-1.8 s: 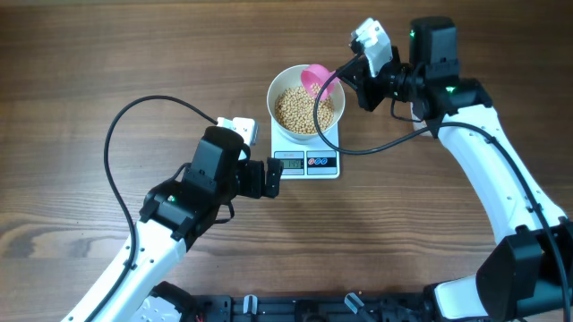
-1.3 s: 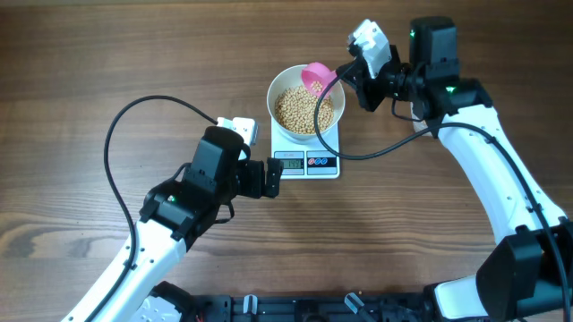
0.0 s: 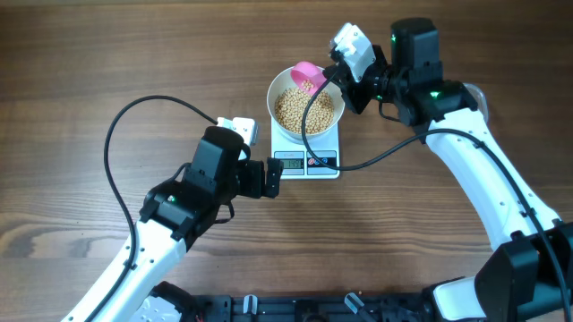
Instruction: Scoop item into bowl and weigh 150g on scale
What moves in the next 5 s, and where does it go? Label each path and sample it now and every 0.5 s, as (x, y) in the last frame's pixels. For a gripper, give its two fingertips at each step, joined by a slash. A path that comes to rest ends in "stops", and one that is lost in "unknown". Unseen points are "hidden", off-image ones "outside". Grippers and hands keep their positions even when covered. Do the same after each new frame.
pink measuring scoop: (318, 77) (319, 78) (320, 71) (323, 76) (325, 77) (323, 72) (317, 72) (424, 38) (483, 106) (476, 105) (468, 104)
robot's right gripper: (326, 73)/(327, 72) (327, 75)/(328, 75) (335, 63)/(335, 63) (335, 69)/(336, 68) (338, 71)/(338, 71) (329, 68)/(330, 67) (329, 66)/(329, 66) (448, 38)/(448, 38) (490, 94)/(491, 94) (472, 89)/(480, 87) (452, 92)/(502, 79)

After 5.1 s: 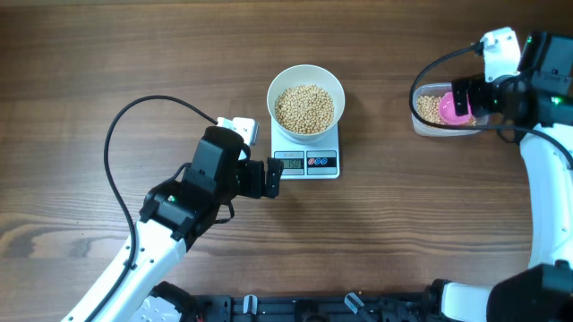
robot's left gripper: (239, 157)/(282, 165) (239, 157)/(282, 165) (239, 157)/(282, 165) (239, 157)/(282, 165) (239, 157)/(282, 165) (239, 157)/(282, 165) (239, 157)/(282, 165) (221, 174)/(266, 182) (166, 184)/(213, 181) (172, 168)/(216, 168) (167, 167)/(213, 170)
robot's right gripper: (456, 88)/(507, 75) (453, 114)/(506, 120) (453, 172)/(503, 194) (432, 129)/(485, 130) (420, 160)/(471, 159) (411, 165)/(462, 161) stops

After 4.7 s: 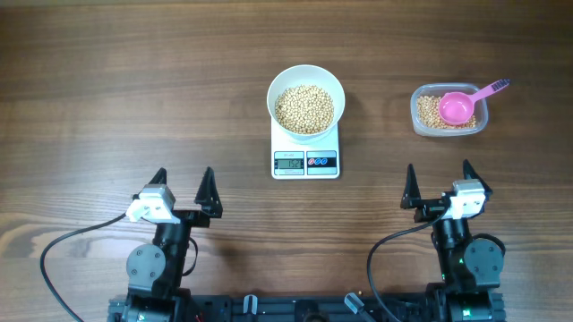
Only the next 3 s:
robot's left gripper: (165, 169)/(209, 168) (163, 162)/(211, 167) (167, 170)/(213, 172) (145, 171)/(194, 169) stops

